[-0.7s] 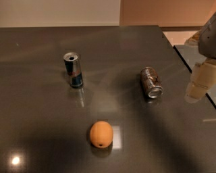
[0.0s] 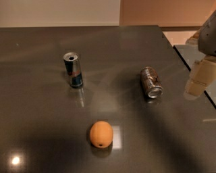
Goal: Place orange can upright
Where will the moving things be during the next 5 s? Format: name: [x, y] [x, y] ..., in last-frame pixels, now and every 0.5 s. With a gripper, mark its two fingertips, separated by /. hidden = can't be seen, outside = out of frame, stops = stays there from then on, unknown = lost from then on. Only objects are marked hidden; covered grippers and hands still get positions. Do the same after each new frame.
orange soda can: [152, 82] [152, 82] [152, 82] [152, 82] [152, 82] [152, 82] [152, 82] [153, 80] [153, 73] [151, 68] [148, 65]
robot gripper: [189, 97]/[187, 43] [173, 89]/[185, 47] [157, 80]/[182, 51] [142, 75]/[179, 56] [130, 77]/[172, 66] [128, 79]/[168, 73] [135, 81]/[163, 77] [141, 80]/[160, 76] [141, 72]/[157, 68] [141, 68]/[152, 62] [139, 65]/[147, 58]

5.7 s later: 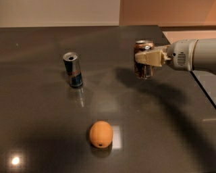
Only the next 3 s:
orange soda can: [144, 59] [144, 62] [143, 64] [143, 67] [144, 68] stops
robot gripper: [137, 57]/[141, 52] [137, 62]/[142, 54] [137, 67]/[143, 55] [138, 69]/[144, 58] [139, 70]/[145, 59] [140, 70]/[146, 59] [140, 70]/[147, 59]

